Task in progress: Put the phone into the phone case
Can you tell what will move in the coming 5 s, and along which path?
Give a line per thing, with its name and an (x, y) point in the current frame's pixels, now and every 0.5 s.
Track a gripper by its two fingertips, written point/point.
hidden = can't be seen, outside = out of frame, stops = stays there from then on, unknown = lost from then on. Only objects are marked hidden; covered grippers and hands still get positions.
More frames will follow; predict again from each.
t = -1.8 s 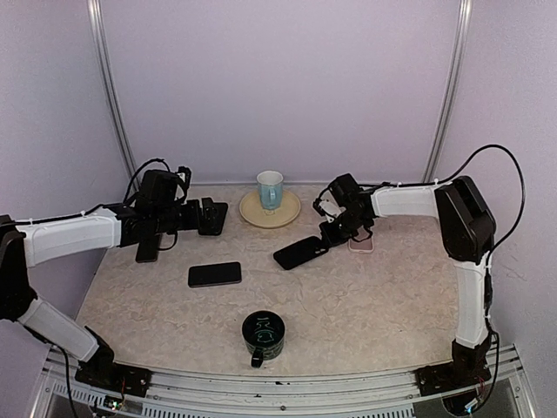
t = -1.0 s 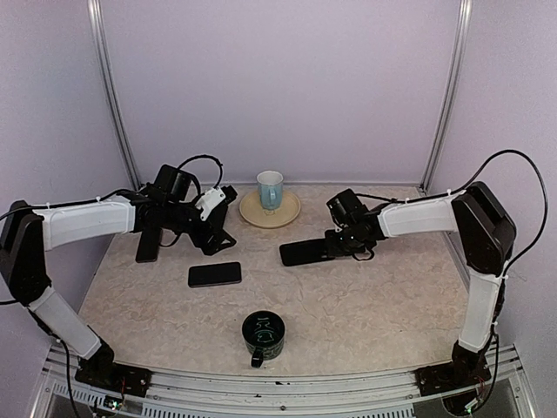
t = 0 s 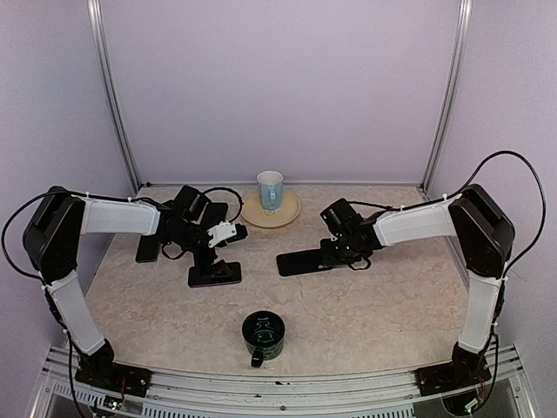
black phone: (215, 274) (215, 274) (215, 274) (215, 274) (219, 273) (230, 269) (246, 267) (255, 267) (259, 266) stops
robot's left gripper: (225, 247)/(231, 275) (226, 259)/(229, 287) (231, 260)/(234, 286) (234, 264)/(236, 283) (235, 261)/(238, 281) (248, 254)/(252, 275) (265, 249)/(270, 272) (275, 251)/(279, 274) (279, 248)/(284, 271) stops
robot's right gripper: (325, 258)/(335, 257) (320, 252)/(333, 251) (319, 247)/(332, 246) (319, 243)/(333, 242) (307, 247)/(323, 245) (287, 250)/(301, 250) (279, 253)/(291, 256) (275, 255)/(287, 259) (272, 259)/(282, 262) (273, 262)/(276, 263) (273, 262)/(275, 263)

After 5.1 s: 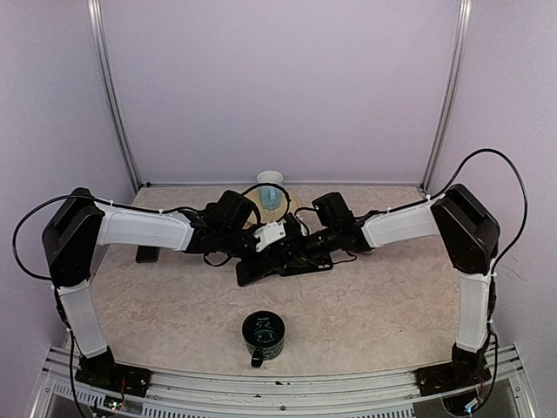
black phone: (260, 266) (271, 253) (283, 237) (295, 231) (308, 222) (311, 212) (308, 204) (306, 205) (304, 206) (303, 206) (298, 212)
robot's left gripper: (276, 245)/(282, 272) (269, 226)/(281, 258) (254, 189)/(276, 211) (245, 176)/(271, 198) (249, 181)/(276, 188) (259, 189)/(278, 186) (278, 204)/(293, 198) (291, 202)/(298, 196) (295, 204)/(299, 199) (296, 204)/(297, 203) (295, 205)/(295, 205)
robot's right gripper: (272, 261)/(274, 262) (278, 257)/(280, 258) (298, 232)/(300, 233) (311, 226)/(313, 227) (324, 219)/(325, 219) (328, 210)/(329, 210) (328, 201)/(328, 200) (325, 205)/(325, 205) (324, 206)/(324, 205) (323, 206)/(323, 206) (321, 202)/(321, 203)

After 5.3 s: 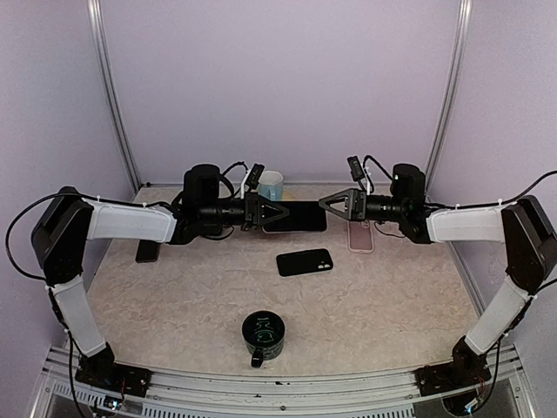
black phone: (294, 217) (290, 227) (290, 236) (295, 243) (298, 250) (300, 253) stops
robot's left gripper: (287, 214)/(288, 213) (283, 225)/(284, 224) (285, 234)/(287, 233) (292, 240)/(293, 239) (293, 246)/(294, 245) (296, 251)/(297, 249) (297, 251)/(298, 250) stops
robot's right gripper: (321, 202)/(326, 205) (322, 213)/(335, 217) (320, 228)/(336, 234) (320, 239)/(336, 245) (319, 247)/(336, 252) (319, 250)/(335, 255) (318, 253)/(334, 259) (316, 253)/(332, 259) stops

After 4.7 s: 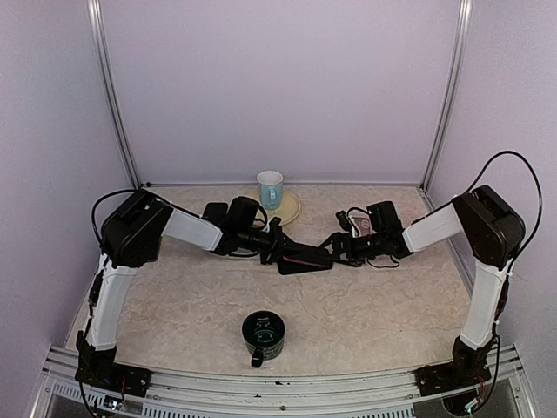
black phone case: (305, 262) (304, 262) (303, 264) (304, 264) (308, 265) (311, 264) (313, 263) (313, 260) (312, 256) stops
robot's left gripper: (301, 253)/(302, 252) (298, 256)/(299, 254) (297, 257)/(297, 255) (297, 257)/(297, 255) (300, 253)/(301, 252) (305, 256)/(305, 254) (307, 253)/(307, 251) (307, 252)/(307, 251) (303, 252)/(305, 247) (290, 243)/(293, 234) (281, 242)/(286, 232)
robot's right gripper: (314, 253)/(330, 259) (313, 253)/(329, 259) (315, 254)/(329, 261) (316, 252)/(330, 260) (316, 250)/(329, 260) (315, 250)/(322, 260) (316, 254)/(320, 261) (318, 254)/(319, 259) (318, 253)/(318, 256) (318, 250)/(318, 252) (319, 249)/(319, 251)

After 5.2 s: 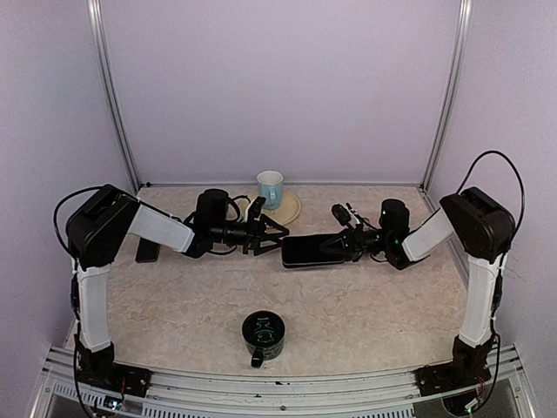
black phone: (312, 250) (314, 253) (314, 254) (315, 253) (314, 250) (315, 243) (315, 237) (316, 235) (316, 235) (315, 235) (319, 231)
black phone case: (312, 252) (314, 253) (314, 255) (315, 254) (314, 251) (315, 243) (315, 238) (316, 235) (316, 235) (315, 235) (319, 231)
robot's left gripper: (282, 244)/(288, 233) (291, 249)/(295, 239) (290, 251)/(292, 247) (291, 248)/(292, 247) (291, 247)/(295, 243) (294, 245)/(298, 238) (297, 244)/(298, 243) (295, 245)/(298, 241) (287, 237)/(290, 233) (286, 236)/(286, 235) (277, 230)/(276, 222)
robot's right gripper: (321, 249)/(320, 251) (322, 251)/(322, 252) (323, 253)/(322, 253) (323, 251)/(322, 253) (322, 248)/(322, 249) (324, 234)/(323, 235) (325, 234)/(324, 235) (325, 232)/(324, 233) (325, 234)/(324, 234) (325, 233)/(325, 234) (329, 228)/(329, 229)

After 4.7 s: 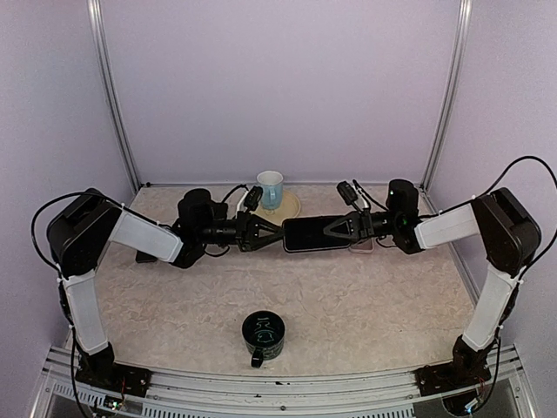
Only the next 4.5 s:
black phone: (316, 234) (321, 227) (322, 224) (320, 227) (321, 227) (323, 226) (323, 229) (321, 233) (317, 237) (316, 238)
black phone case: (316, 234) (321, 228) (322, 225) (320, 228) (321, 228) (323, 226) (323, 230) (321, 234) (317, 237) (316, 238)
robot's left gripper: (283, 234)/(283, 232) (282, 241)/(285, 233) (296, 240)/(299, 235) (298, 243)/(298, 242) (285, 238)/(286, 234) (283, 228)/(286, 221) (295, 229)/(301, 224) (298, 225)/(300, 223) (293, 224)/(293, 223) (281, 214)/(281, 207)

